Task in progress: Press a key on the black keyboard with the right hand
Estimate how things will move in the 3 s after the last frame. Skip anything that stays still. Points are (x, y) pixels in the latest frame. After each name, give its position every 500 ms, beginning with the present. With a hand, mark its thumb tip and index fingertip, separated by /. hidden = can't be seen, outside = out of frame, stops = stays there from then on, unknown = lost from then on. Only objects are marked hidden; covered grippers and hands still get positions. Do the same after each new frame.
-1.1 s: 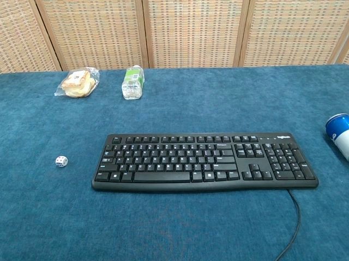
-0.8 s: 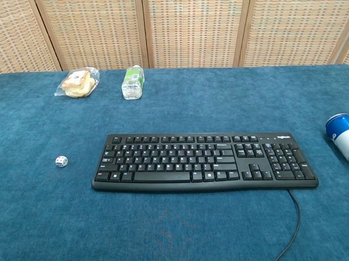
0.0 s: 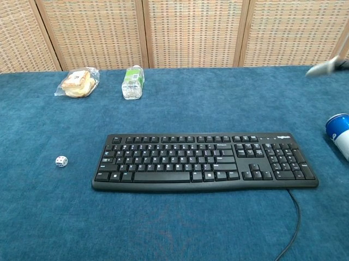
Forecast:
right robot hand: (348, 91)/(306, 74) (308, 140)/(257, 135) (286, 163)/(250, 163) (287, 163)/(254, 165) (287, 164)/(257, 166) (293, 135)/(260, 129) (307, 59)/(264, 37)

